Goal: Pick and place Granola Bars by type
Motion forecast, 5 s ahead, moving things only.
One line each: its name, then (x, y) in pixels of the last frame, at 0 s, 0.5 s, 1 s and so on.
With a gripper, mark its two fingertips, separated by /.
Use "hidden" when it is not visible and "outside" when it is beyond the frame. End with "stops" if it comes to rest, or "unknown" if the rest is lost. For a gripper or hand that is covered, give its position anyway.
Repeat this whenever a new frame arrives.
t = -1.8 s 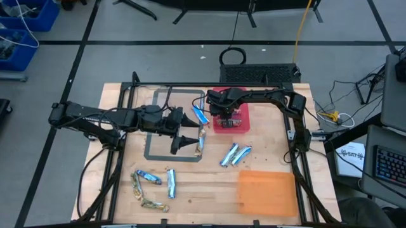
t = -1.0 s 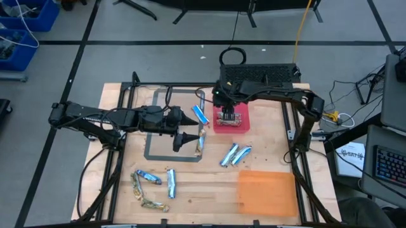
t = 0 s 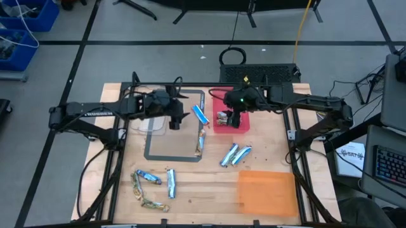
robot's left gripper: (189, 97)/(190, 112) (185, 92)/(184, 106) (186, 81)/(182, 95) (192, 91)/(185, 102) (197, 100)/(188, 110) (199, 104)/(191, 114) (201, 104)/(193, 114) (201, 107)/(194, 116) (202, 107)/(195, 117) (202, 108)/(195, 118) (199, 114)/(198, 115)
robot's right gripper: (222, 111)/(225, 101) (217, 120)/(219, 110) (217, 123)/(219, 112) (217, 124)/(219, 112) (216, 127)/(218, 114) (216, 130)/(217, 116) stops

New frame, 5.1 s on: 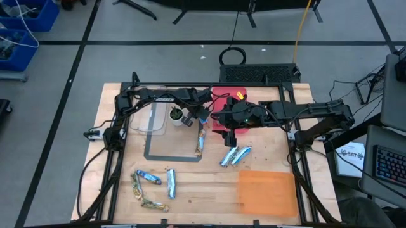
blue-wrapped granola bar: (201, 115) (202, 115) (206, 107) (211, 99) (216, 93) (226, 96) (232, 99) (213, 95) (207, 103) (208, 106) (210, 108)
robot's left gripper: (199, 114)/(199, 115) (199, 113)/(199, 113) (204, 103)/(204, 103) (208, 93)/(208, 93) (214, 93)/(214, 93) (227, 96)/(227, 97) (232, 100)/(232, 100) (213, 96)/(213, 96) (201, 103)/(201, 104) (212, 111)/(211, 112) (212, 107)/(212, 108)
robot's right gripper: (213, 130)/(214, 116) (213, 130)/(214, 116) (218, 121)/(221, 106) (221, 119)/(223, 104) (222, 115)/(225, 99) (223, 109)/(227, 89) (223, 107)/(227, 87) (224, 107)/(228, 87) (224, 107)/(228, 86) (224, 109)/(227, 88) (214, 114)/(218, 95)

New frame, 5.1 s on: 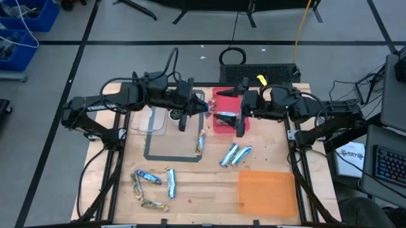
blue-wrapped granola bar: (210, 108) (211, 110) (211, 111) (211, 111) (213, 108) (220, 96) (222, 93) hidden hidden hidden hidden
robot's left gripper: (212, 107)/(212, 108) (212, 111)/(212, 111) (213, 111)/(213, 111) (212, 112)/(212, 114) (207, 100)/(205, 112) (198, 93)/(195, 109) (197, 94)/(194, 108) (197, 95)/(194, 109) (197, 99)/(194, 114) (193, 108)/(192, 119) (192, 110)/(191, 121)
robot's right gripper: (214, 114)/(217, 94) (209, 115)/(211, 99) (208, 111)/(209, 103) (209, 108)/(209, 107) (211, 108)/(211, 107) (220, 95)/(220, 94) (220, 92)/(221, 92) (217, 102)/(217, 102) (224, 105)/(224, 104) (227, 110)/(228, 109) (223, 109)/(223, 107)

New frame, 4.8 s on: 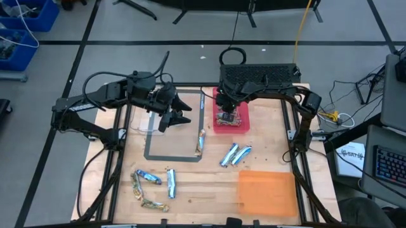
robot's left gripper: (192, 110)/(191, 121) (191, 111)/(190, 122) (190, 114)/(191, 122) (185, 110)/(192, 115) (189, 126)/(200, 131) (192, 133)/(203, 136) (193, 140)/(204, 142) (193, 145)/(203, 148) (196, 147)/(206, 150) (200, 148)/(203, 149) (201, 149)/(202, 149)
robot's right gripper: (223, 109)/(223, 108) (223, 110)/(223, 106) (221, 109)/(223, 103) (223, 102)/(226, 93) (234, 97)/(237, 86) (235, 100)/(237, 88) stops

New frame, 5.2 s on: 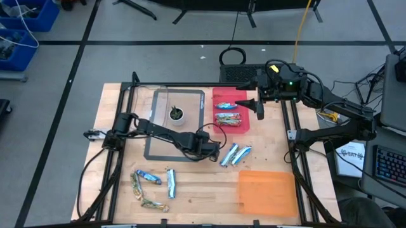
light blue and orange granola bar: hidden (200, 126) (199, 109) (204, 100) (210, 91) (211, 94) (213, 98) (214, 100) (216, 101) (225, 107) (238, 128)
robot's left gripper: (205, 150)/(205, 150) (206, 138)/(207, 139) (198, 115)/(198, 116) (203, 102)/(203, 103) (208, 101)/(208, 102) (209, 104)/(209, 104) (211, 111)/(211, 112) (210, 108)/(210, 109) (208, 100)/(210, 107) (200, 92)/(207, 113) (195, 88)/(204, 107)
robot's right gripper: (235, 101)/(236, 89) (235, 96)/(236, 82) (234, 89)/(236, 77) (226, 92)/(227, 78) (223, 94)/(224, 81) (212, 101)/(212, 87) (208, 100)/(208, 89) (209, 100)/(208, 98) (211, 100)/(211, 99) (220, 105)/(220, 104) (234, 131)/(233, 131)

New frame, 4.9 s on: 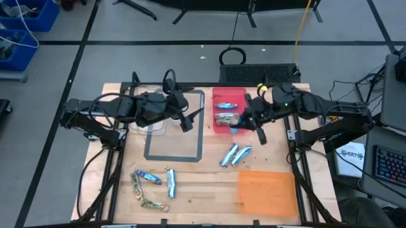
light blue and orange granola bar: (235, 123) (249, 146) (263, 163) (270, 180) (271, 183) (272, 185) stops
robot's left gripper: (195, 88)/(204, 107) (197, 91)/(205, 110) (196, 91)/(205, 109) (195, 93)/(204, 111) (195, 93)/(204, 110) (185, 111)/(193, 126) (160, 133)/(175, 139) (142, 149)/(160, 149) (134, 169)/(153, 168) (132, 182)/(151, 178) (137, 185)/(155, 181)
robot's right gripper: (230, 126)/(230, 126) (246, 150)/(246, 150) (258, 166)/(258, 166) (266, 184)/(266, 184) (270, 182)/(270, 182) (268, 185)/(268, 184) (271, 190)/(271, 185) (266, 187)/(265, 181) (249, 187)/(246, 182) (252, 173)/(247, 167) (261, 173)/(254, 168)

